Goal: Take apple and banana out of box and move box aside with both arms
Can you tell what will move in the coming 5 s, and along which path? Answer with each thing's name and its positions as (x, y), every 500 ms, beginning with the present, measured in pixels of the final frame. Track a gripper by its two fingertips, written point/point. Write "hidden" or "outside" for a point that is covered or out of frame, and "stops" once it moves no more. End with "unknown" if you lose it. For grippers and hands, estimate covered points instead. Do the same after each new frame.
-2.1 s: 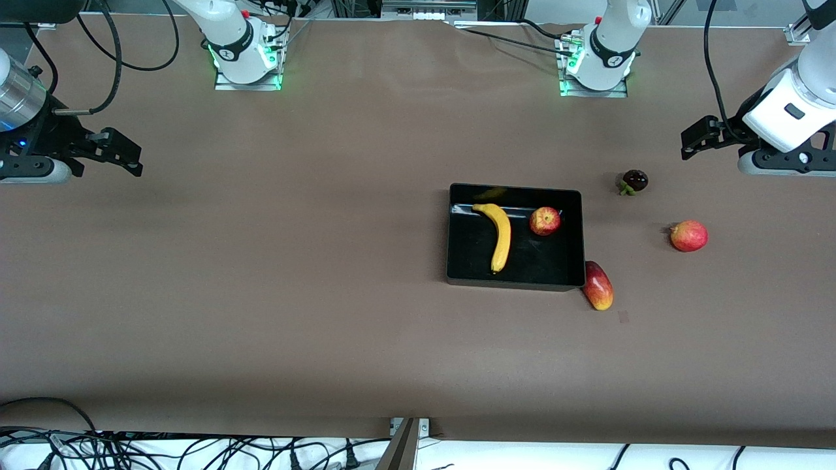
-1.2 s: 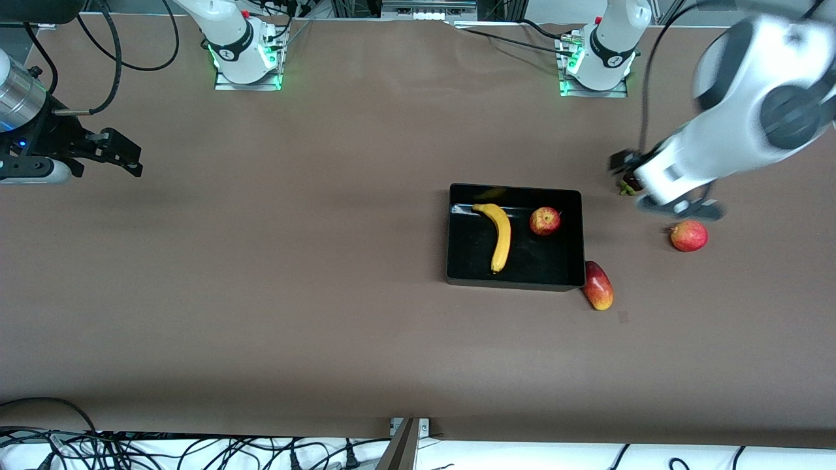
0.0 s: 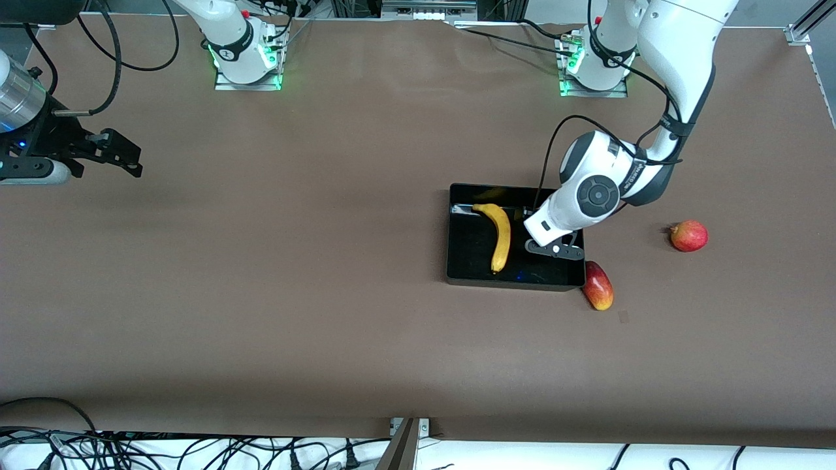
robot's left gripper: (523, 220)/(557, 225) (524, 217)/(548, 222) (538, 213)/(564, 218) (628, 228)/(656, 235) (614, 228)/(639, 236) (608, 226)/(639, 237) (604, 217)/(643, 230) (519, 224)/(558, 233) (480, 233)/(514, 237) (475, 235)/(508, 238) (487, 236)/(498, 237)

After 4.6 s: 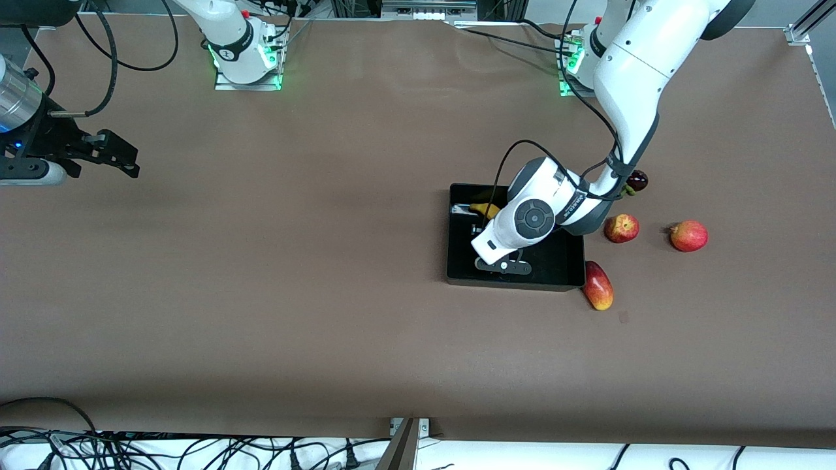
yellow banana: (498, 235) (501, 233) (513, 234) (564, 251) (616, 267) (658, 281) (655, 286) stops
robot's left gripper: (476, 235)/(506, 238) (488, 236)/(499, 237) (506, 233)/(520, 234) (564, 230)/(578, 232) (660, 262)/(674, 268) (653, 288)/(665, 296) (647, 285)/(665, 298) (653, 260)/(688, 284) (691, 209)/(735, 231) (693, 181)/(746, 194) (711, 166)/(765, 167)

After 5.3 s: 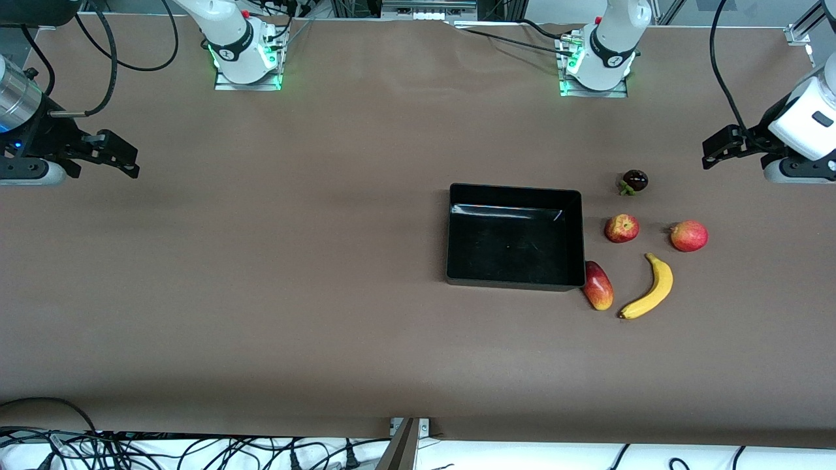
black rectangular box: (515, 236) (515, 236) (515, 236) (515, 236) (515, 236) (515, 236) (515, 236) (515, 236) (515, 236) (500, 240) (426, 264)
robot's right gripper: (80, 173)/(134, 173) (80, 173)/(134, 173) (80, 173)/(134, 173) (80, 173)/(134, 173) (80, 173)/(134, 173) (101, 178)/(154, 176) (271, 210)/(313, 199) (407, 218)/(444, 213) (430, 222)/(463, 220) (441, 231)/(446, 231) (372, 257)/(373, 257)

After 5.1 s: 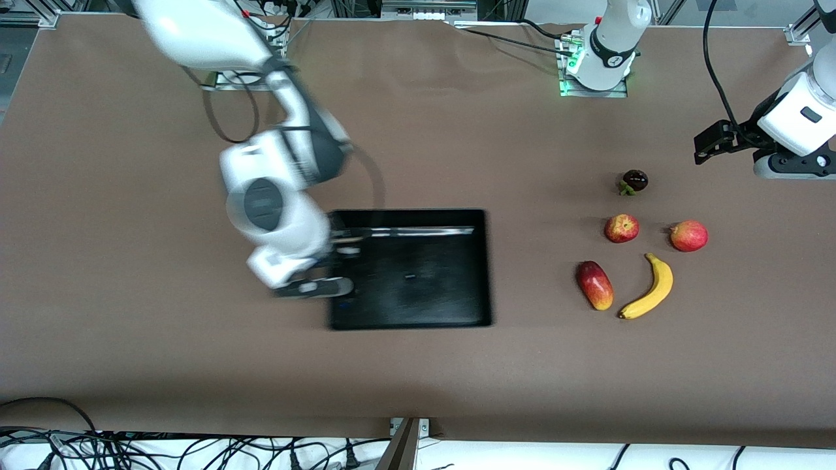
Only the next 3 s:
black rectangular box: (409, 269) (285, 274) (248, 254) (252, 241) stops
robot's right gripper: (334, 263)/(335, 263) (205, 271)/(207, 270) (187, 249)/(188, 249) (194, 239)/(195, 239) (179, 248)/(195, 247) (112, 229)/(154, 223) (63, 187)/(113, 179)

